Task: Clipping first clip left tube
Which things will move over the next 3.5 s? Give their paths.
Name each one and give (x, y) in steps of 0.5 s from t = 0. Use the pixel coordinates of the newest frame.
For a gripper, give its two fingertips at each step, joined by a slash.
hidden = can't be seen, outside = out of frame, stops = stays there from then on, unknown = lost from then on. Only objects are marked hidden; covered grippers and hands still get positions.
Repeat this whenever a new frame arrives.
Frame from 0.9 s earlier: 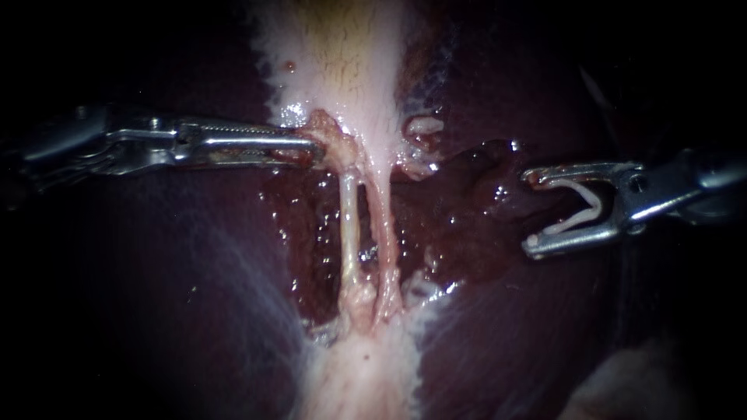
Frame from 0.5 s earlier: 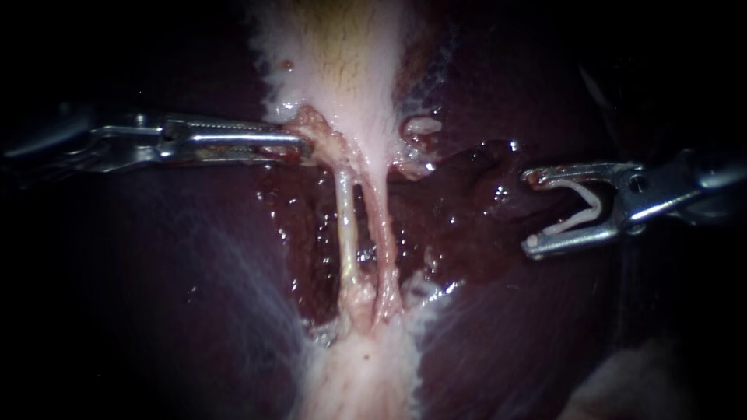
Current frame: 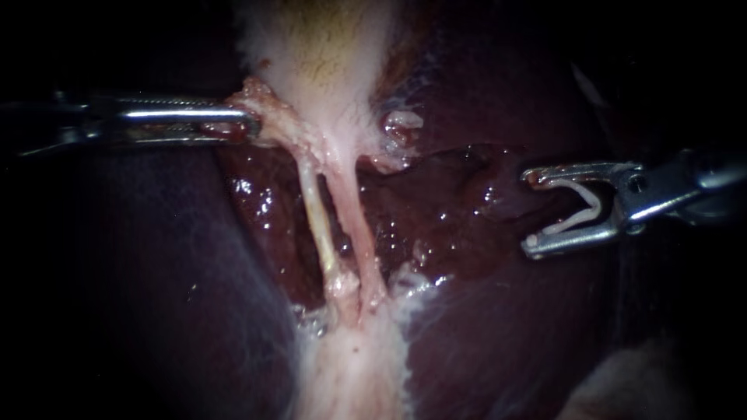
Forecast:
white surgical clip: (574, 210) (560, 217) (474, 259) (406, 271) (374, 261) (354, 263) (335, 287) (316, 321)
right gripper: (524, 177)/(524, 247) (510, 184)/(511, 255) (427, 225)/(427, 297) (362, 238)/(360, 309) (335, 231)/(330, 299) (315, 234)/(314, 300) (291, 261)/(295, 327) (267, 297)/(278, 364)

